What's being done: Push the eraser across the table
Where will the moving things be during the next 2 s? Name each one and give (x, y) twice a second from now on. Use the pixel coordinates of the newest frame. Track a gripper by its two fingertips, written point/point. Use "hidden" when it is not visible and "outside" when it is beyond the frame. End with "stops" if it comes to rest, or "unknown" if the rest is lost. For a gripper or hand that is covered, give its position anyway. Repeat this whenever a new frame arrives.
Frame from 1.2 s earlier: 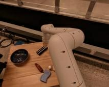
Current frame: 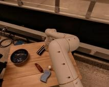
black striped eraser: (42, 50) (41, 50) (39, 50) (38, 50) (38, 50)
robot's right gripper: (46, 50)/(47, 50) (44, 50)/(45, 50) (43, 51)/(43, 51) (40, 51)/(41, 51) (39, 51)/(39, 51)

